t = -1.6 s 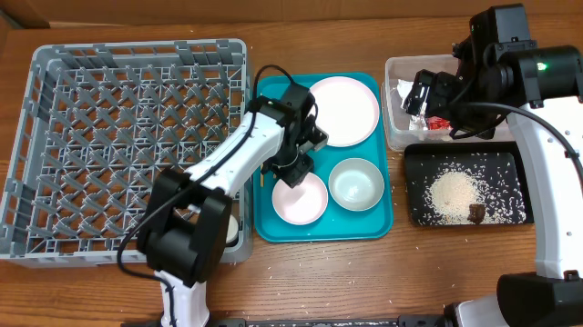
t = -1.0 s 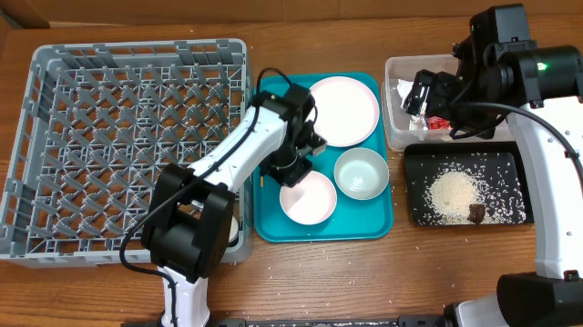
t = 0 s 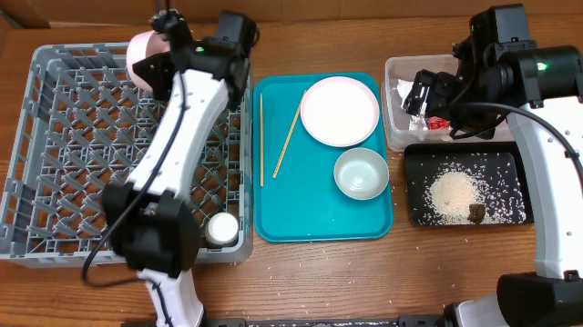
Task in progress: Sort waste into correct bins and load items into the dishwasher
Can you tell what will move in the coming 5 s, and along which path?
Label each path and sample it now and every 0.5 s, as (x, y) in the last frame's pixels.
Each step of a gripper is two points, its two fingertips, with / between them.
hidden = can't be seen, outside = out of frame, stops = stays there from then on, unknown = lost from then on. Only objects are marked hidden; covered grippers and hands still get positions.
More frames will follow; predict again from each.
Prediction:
small pink bowl: (149, 60) (162, 64) (172, 68) (173, 70) (174, 72) (187, 78) (196, 87) (202, 92) stops
robot's left gripper: (137, 71)/(137, 71) (158, 77)/(158, 77) (162, 78)/(162, 78) (162, 80)/(162, 80) (163, 86)/(163, 86) (163, 94)/(175, 90) (182, 85)/(217, 84) (231, 83)/(272, 86) (315, 139)/(349, 149) (327, 171)/(347, 174) (327, 178)/(328, 178)

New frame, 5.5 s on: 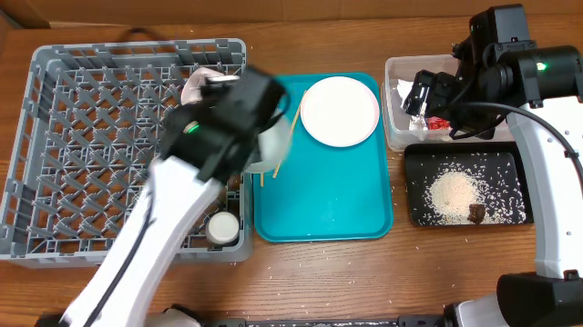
pale grey bowl: (262, 144) (181, 130) (160, 131) (172, 133) (185, 147) (199, 161) stops
robot's left gripper: (222, 144)/(222, 144) (158, 147)/(158, 147) (148, 147)/(148, 147) (159, 147)/(160, 146) (159, 157)/(183, 146) (188, 117)/(231, 107) (265, 96)/(306, 94) (309, 130)/(341, 123) (313, 130)/(333, 120) (306, 135)/(323, 127) (314, 133)/(314, 133)

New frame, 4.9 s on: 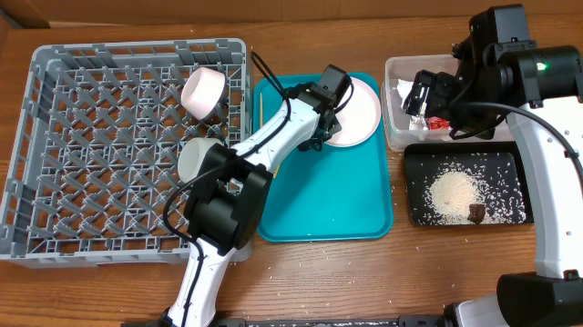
pink plate: (342, 111) (324, 87) (288, 62) (190, 46) (114, 38) (128, 62) (143, 78) stops
robot's left gripper: (314, 136)/(316, 135) (307, 123)/(307, 123) (242, 66)/(242, 66) (129, 56)/(129, 56) (84, 60)/(84, 60) (112, 59)/(112, 59) (115, 52)/(152, 63) (237, 40)/(267, 54) (296, 127)/(324, 134) (284, 136)/(311, 140) (287, 143)/(302, 146)

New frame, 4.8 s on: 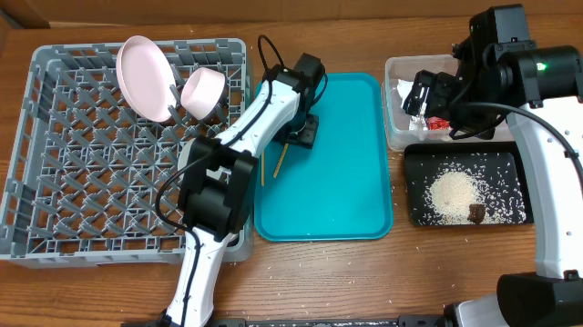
wooden chopstick: (291, 134) (288, 128) (277, 122) (255, 116) (237, 112) stops
robot's left gripper: (283, 141)/(305, 145) (294, 146)/(295, 146) (253, 102)/(253, 102) (231, 108)/(232, 108) (223, 109)/(241, 108) (284, 119)/(302, 119) (261, 131)/(279, 130) (255, 136)/(273, 136) (257, 131)/(274, 132) (264, 132)/(281, 133) (263, 133)/(279, 134)

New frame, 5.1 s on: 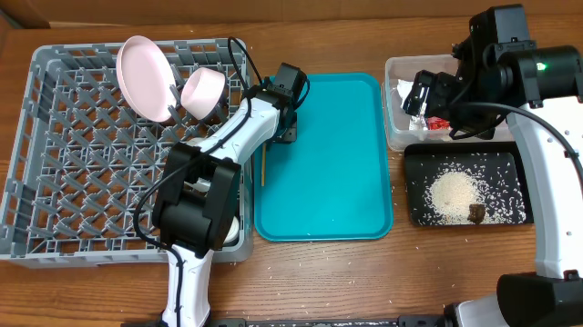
small pink bowl: (203, 93) (203, 93) (203, 93) (203, 93) hidden hidden hidden (203, 93) (202, 92) (194, 89) (184, 87)
pale grey bowl: (201, 163) (201, 163) (201, 163) (201, 163) (201, 163) (201, 163) (201, 163) hidden (202, 163) (205, 157) (209, 151)
pink plate: (146, 78) (146, 78) (146, 78) (146, 78) (146, 78) (146, 78) (146, 78) (146, 78) (145, 78) (136, 83) (127, 88)
wooden chopstick: (239, 114) (239, 114) (239, 114) hidden (239, 114) (239, 114) (239, 114) (239, 114) (238, 113) (232, 107) (224, 101)
wooden chopstick: (264, 140) (268, 141) (278, 140) (270, 130) (241, 122) (234, 133) (239, 134) (239, 134) (238, 133) (235, 125) (231, 117)
grey dish rack: (131, 151) (131, 151) (131, 151) (131, 151) (131, 151) (131, 151) (131, 151) (131, 151) (131, 152) (133, 158) (135, 165)
teal tray: (322, 157) (322, 157) (322, 157) (322, 157) (322, 157) (322, 157) (322, 157) (322, 157) (323, 157) (325, 151) (327, 142)
small white cup: (222, 229) (222, 229) (222, 229) (222, 229) (222, 229) (222, 229) (222, 229) hidden (225, 224) (239, 211) (252, 202)
robot's left gripper: (263, 134)/(279, 135) (267, 142)/(278, 142) (279, 148)/(280, 147) (275, 123)/(276, 123) (235, 114)/(235, 114) (210, 122)/(252, 121) (192, 124)/(249, 123) (185, 197)/(241, 190) (208, 225)/(251, 216) (226, 212)/(269, 219) (254, 203)/(296, 227)

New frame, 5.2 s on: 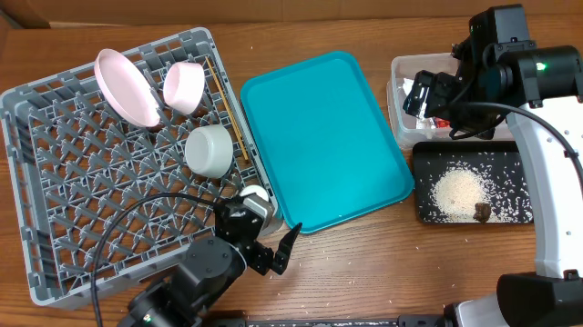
robot's left gripper: (256, 195)/(299, 222) (249, 192)/(291, 224) (239, 191)/(283, 216) (205, 176)/(250, 195) (188, 184)/(235, 201) (179, 186)/(227, 199) stops
robot's right gripper: (405, 107)/(453, 122) (405, 107)/(453, 122) (405, 107)/(453, 122) (405, 107)/(453, 122) (405, 107)/(453, 122) (405, 107)/(453, 122) (405, 107)/(453, 122) (413, 90)/(463, 102) (437, 104)/(490, 108) (433, 172)/(480, 172) (424, 185)/(469, 183)

